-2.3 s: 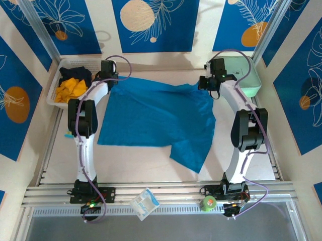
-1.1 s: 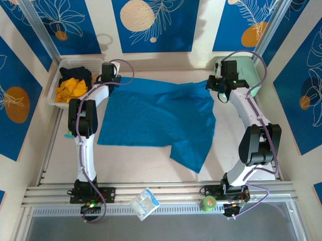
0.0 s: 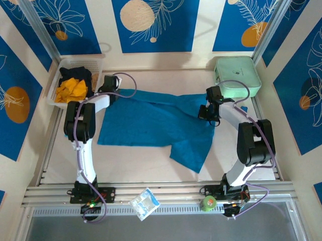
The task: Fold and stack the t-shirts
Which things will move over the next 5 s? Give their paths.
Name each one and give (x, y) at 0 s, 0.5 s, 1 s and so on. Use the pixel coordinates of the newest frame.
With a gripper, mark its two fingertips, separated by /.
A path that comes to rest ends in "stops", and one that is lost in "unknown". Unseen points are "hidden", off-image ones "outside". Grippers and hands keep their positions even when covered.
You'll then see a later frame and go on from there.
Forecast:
robot's left gripper: (109, 89)/(113, 90) (104, 87)/(118, 94) (104, 87)/(122, 90) (107, 98)/(125, 100) (107, 100)/(125, 102) (108, 102)/(126, 104) (108, 103)/(126, 105) (107, 104)/(125, 106) (99, 111)/(118, 110) (104, 134)/(112, 133) (107, 137)/(112, 136)
robot's right gripper: (204, 117)/(204, 117) (196, 124)/(206, 126) (188, 103)/(197, 104) (185, 104)/(190, 105) (185, 106)/(185, 106) (178, 117)/(179, 117) (174, 117)/(176, 117) (192, 111)/(192, 111) (184, 124)/(184, 124) (200, 109)/(200, 110) (205, 102)/(205, 102)

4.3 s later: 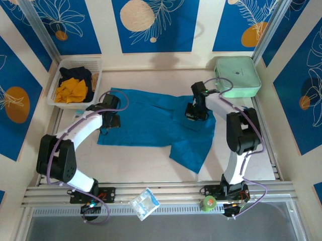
robot's left gripper: (100, 125)/(114, 123) (107, 137)/(112, 136) (107, 138)/(112, 136) (98, 127)/(111, 123) (96, 145)/(103, 141) (99, 146)/(105, 142) (100, 146)/(104, 143) (103, 141)/(103, 141) (104, 140)/(104, 140) stops
robot's right gripper: (190, 118)/(191, 118) (205, 106)/(205, 107) (205, 98)/(205, 98) (204, 97)/(207, 98) (196, 107)/(199, 107) (193, 114)/(196, 114) (192, 117)/(195, 117) (195, 109)/(196, 109) (193, 123)/(203, 111) (203, 166)/(202, 154) (205, 166)/(203, 157)

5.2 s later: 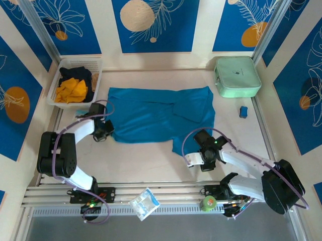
robot's left gripper: (110, 133)/(110, 133) (112, 131)/(112, 131) (109, 131)/(109, 131) (105, 143)/(105, 143) (103, 148)/(103, 148) (104, 134)/(104, 134) (104, 129)/(105, 129) (104, 124)/(104, 124) (103, 127)/(103, 127) (101, 128)/(104, 127) (96, 125)/(106, 121)
robot's right gripper: (205, 167)/(202, 158) (204, 166)/(202, 161) (200, 156)/(200, 156) (208, 161)/(208, 161) (208, 154)/(208, 154) (202, 120)/(202, 120) (204, 107)/(204, 107) (203, 101)/(203, 101) (202, 103)/(202, 103) (200, 101)/(201, 100) (199, 101)/(203, 98)

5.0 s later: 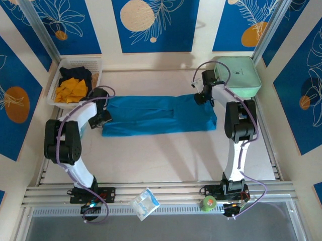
teal blue t-shirt: (160, 114) (160, 114) (160, 114) (160, 114) (160, 113) (160, 113) (157, 111) (159, 116) (162, 122) (165, 128) (166, 129)
robot's left gripper: (96, 126)/(106, 122) (98, 114)/(99, 114) (109, 127)/(110, 127) (112, 120)/(112, 120) (120, 91)/(120, 91) (123, 100)/(123, 100) (120, 113)/(120, 113) (134, 135)/(134, 135) (144, 155)/(147, 154) (139, 147)/(142, 146) (140, 155)/(140, 155)
robot's right gripper: (199, 101)/(203, 98) (199, 103)/(204, 102) (197, 120)/(197, 120) (200, 127)/(200, 127) (202, 126)/(202, 126) (202, 125)/(202, 125) (199, 110)/(199, 110) (191, 93)/(191, 93) (189, 93)/(189, 93) (191, 95)/(191, 95) (187, 111)/(187, 111)

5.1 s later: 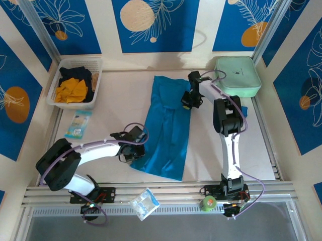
robot's left gripper: (140, 156)/(140, 156) (139, 156)/(140, 156) (144, 123)/(156, 122) (141, 85)/(157, 102) (144, 119)/(140, 139) (137, 132)/(131, 151) (134, 144)/(126, 162) (137, 160)/(130, 171) (141, 165)/(133, 174) (139, 167)/(133, 174) (140, 166)/(135, 171)
robot's right gripper: (186, 108)/(186, 108) (183, 102)/(183, 102) (184, 90)/(186, 90) (187, 101)/(195, 91) (187, 158)/(184, 147) (192, 176)/(186, 166) (188, 174)/(184, 168) (186, 168)/(186, 168) (188, 167)/(188, 167) stops

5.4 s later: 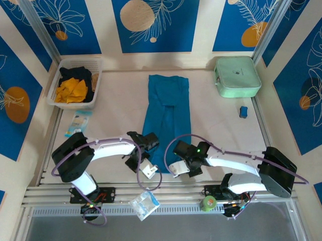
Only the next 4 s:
teal blue t-shirt: (167, 125) (167, 124) (168, 113) (167, 108) stops
robot's left gripper: (139, 167)/(139, 168) (146, 157)/(146, 157) (145, 135)/(145, 135) (146, 109)/(146, 109) (147, 109)/(147, 109) (149, 105)/(148, 109) (142, 84)/(146, 96) (132, 81)/(138, 98) (137, 104)/(137, 121)
robot's right gripper: (188, 168)/(188, 168) (189, 167)/(189, 167) (187, 139)/(187, 138) (190, 116)/(190, 116) (188, 110)/(188, 110) (187, 110)/(188, 107) (189, 103)/(193, 99) (192, 116)/(193, 109) (193, 141)/(191, 134)

